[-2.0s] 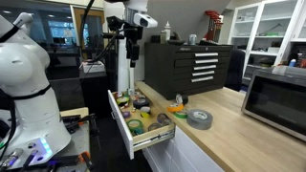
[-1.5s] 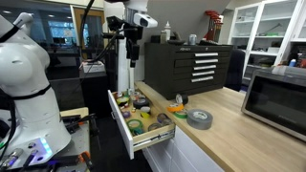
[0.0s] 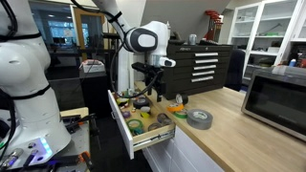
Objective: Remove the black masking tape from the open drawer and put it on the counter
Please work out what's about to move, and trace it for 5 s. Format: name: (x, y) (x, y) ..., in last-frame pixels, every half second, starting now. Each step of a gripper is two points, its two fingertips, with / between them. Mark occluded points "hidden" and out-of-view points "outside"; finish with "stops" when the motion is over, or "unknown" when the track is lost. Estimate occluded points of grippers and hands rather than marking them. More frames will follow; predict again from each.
gripper: (159, 101)/(150, 95) (160, 102)/(151, 96) (160, 102)/(151, 96) (158, 105)/(149, 99) (154, 111)/(146, 105) (151, 114)/(142, 109) (151, 118)/(141, 112) (151, 118)/(142, 112) (151, 115)/(141, 110) stops

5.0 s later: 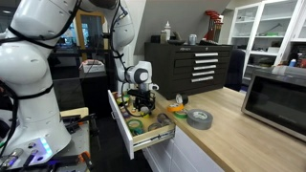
black masking tape roll: (155, 128) (155, 128) (155, 128) (155, 128) (155, 128) (155, 128) (155, 128) (155, 128) (154, 127) (150, 122) (151, 113)
gripper: (150, 114)/(140, 111) (152, 118)/(142, 114) (155, 122)/(146, 118) (157, 124)/(148, 119) (153, 126)/(145, 120) (153, 129)/(146, 123) (152, 130)/(148, 126) (152, 128)/(151, 127) (151, 126)/(150, 125) (147, 120)/(146, 119) (147, 111)/(146, 111)

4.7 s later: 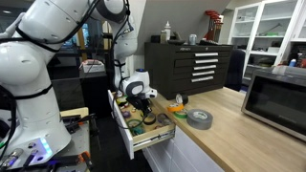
black masking tape roll: (149, 119) (153, 109) (156, 106) (159, 103) (160, 102) (159, 102) (158, 102) (161, 100) (166, 98) (170, 96) (172, 96)
gripper: (146, 117)/(145, 116) (149, 107)/(148, 106) (156, 102)/(155, 101) (157, 101)/(156, 101) (156, 102)/(155, 101) (156, 102)/(155, 101) (156, 102)/(155, 101) (154, 101)/(153, 100) (161, 97)/(160, 97) (168, 95)/(167, 95) (169, 96)/(168, 95)

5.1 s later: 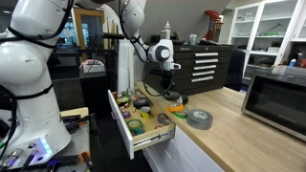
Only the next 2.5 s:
black masking tape roll: (172, 96) (172, 96) (170, 99) (167, 103) stops
gripper: (169, 96)/(168, 95) (169, 95)/(168, 95) (170, 95)/(165, 94) (172, 94)/(163, 92) (168, 100)/(160, 96) (158, 107)/(150, 102)

